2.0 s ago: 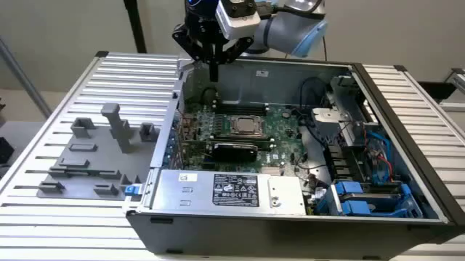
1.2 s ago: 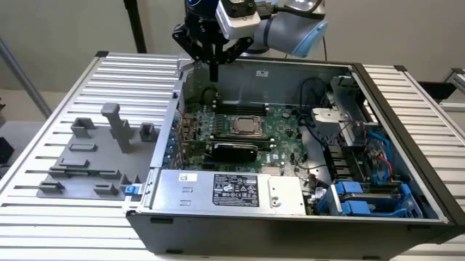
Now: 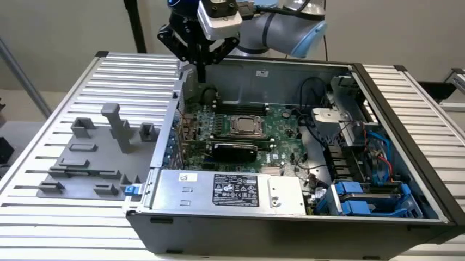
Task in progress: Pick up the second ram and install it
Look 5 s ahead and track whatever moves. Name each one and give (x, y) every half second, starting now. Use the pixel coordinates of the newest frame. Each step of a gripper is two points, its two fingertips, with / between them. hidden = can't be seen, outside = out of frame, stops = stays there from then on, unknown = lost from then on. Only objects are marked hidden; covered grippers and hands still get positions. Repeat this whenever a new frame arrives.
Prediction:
gripper: (203, 81)/(203, 81) (190, 81)/(190, 81) (178, 82)/(178, 82) (165, 83)/(165, 83) (151, 84)/(151, 84) (138, 85)/(138, 85) (124, 86)/(124, 86) (110, 88)/(110, 88) (96, 89)/(96, 89) (82, 91)/(82, 91) (68, 94)/(68, 94)

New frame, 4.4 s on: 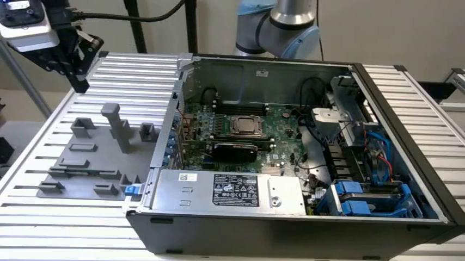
gripper: (84, 91)/(84, 91) (71, 93)/(71, 93) (59, 97)/(59, 97) (56, 100)/(56, 100) (56, 100)/(56, 100) (56, 100)/(56, 100) (56, 100)/(56, 100) (56, 101)/(56, 101) (57, 102)/(57, 102) stops

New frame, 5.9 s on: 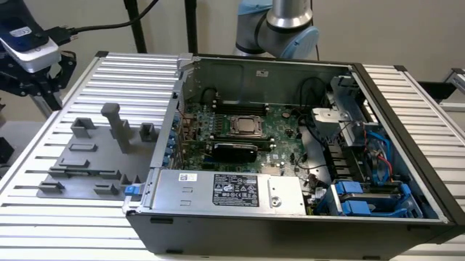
gripper: (59, 108)/(59, 108) (60, 110)/(60, 110) (60, 112)/(60, 112) (61, 113)/(61, 113) (61, 115)/(61, 115) (61, 116)/(61, 116) (61, 117)/(61, 117) (62, 120)/(62, 120) (63, 122)/(63, 122) (64, 125)/(64, 125) (65, 127)/(65, 127)

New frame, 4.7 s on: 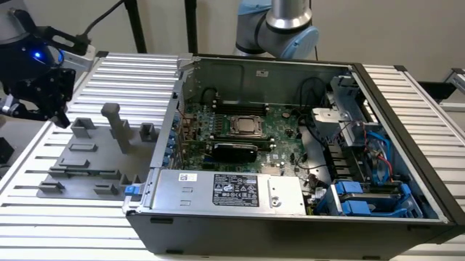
gripper: (65, 126)/(65, 126) (66, 128)/(66, 128) (66, 130)/(66, 130) (67, 132)/(67, 132) (72, 125)/(61, 140) (77, 114)/(52, 147) (77, 115)/(52, 148) (78, 120)/(54, 154) (80, 124)/(56, 158) (82, 128)/(59, 162) (84, 131)/(61, 165)

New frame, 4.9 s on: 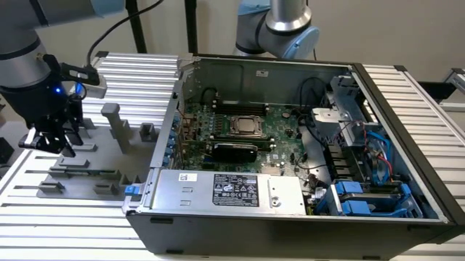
gripper: (83, 131)/(60, 165) (85, 134)/(62, 168) (86, 137)/(65, 171) (87, 140)/(67, 174) (88, 143)/(68, 177) (88, 144)/(70, 179) (89, 146)/(71, 180) (90, 148)/(73, 183) (91, 150)/(74, 185) stops

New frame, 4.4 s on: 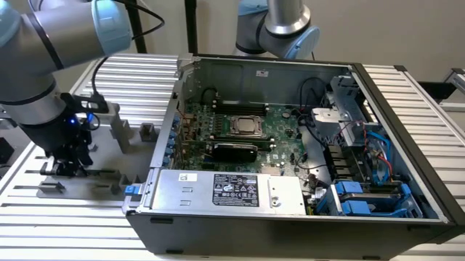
gripper: (92, 150)/(75, 185) (92, 151)/(77, 186) (92, 152)/(78, 186) (92, 152)/(78, 186) (92, 152)/(78, 186) (92, 151)/(78, 186) (88, 171)/(88, 171) stops

